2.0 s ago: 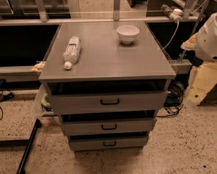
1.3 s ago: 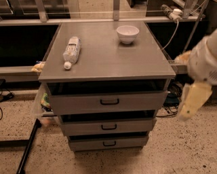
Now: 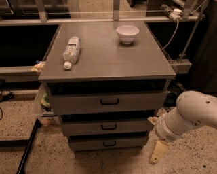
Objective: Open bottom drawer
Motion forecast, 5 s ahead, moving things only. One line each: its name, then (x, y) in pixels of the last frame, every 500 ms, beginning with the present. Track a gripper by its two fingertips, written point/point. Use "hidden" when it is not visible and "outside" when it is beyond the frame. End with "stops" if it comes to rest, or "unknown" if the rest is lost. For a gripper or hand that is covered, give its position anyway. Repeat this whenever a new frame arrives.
robot gripper: (148, 118)/(152, 163) (145, 125)/(151, 169) (143, 130)/(149, 171) (141, 134)/(147, 173) (139, 138)/(144, 173) (137, 139)/(143, 173) (134, 140)/(140, 173) (132, 140)/(138, 171) (133, 140)/(139, 170) (134, 138)/(139, 169) (133, 136)/(137, 166)

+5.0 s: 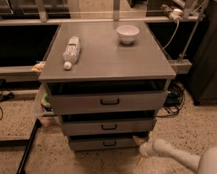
robot gripper: (133, 136)/(137, 166) (132, 133)/(136, 162) (131, 133)/(135, 160) (131, 133)/(133, 157) (130, 133)/(131, 154) (130, 135)/(130, 147) (130, 135)/(130, 145) (130, 136)/(130, 145) (130, 137)/(130, 146) (130, 139)/(131, 148) (131, 141)/(131, 150)

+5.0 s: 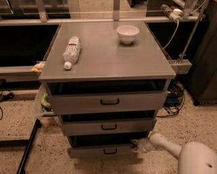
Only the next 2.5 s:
robot gripper: (131, 141)/(131, 150) (131, 142)/(131, 151) (131, 143)/(131, 151) (131, 143)/(131, 151) (131, 143)/(131, 152) (132, 137)/(135, 162)

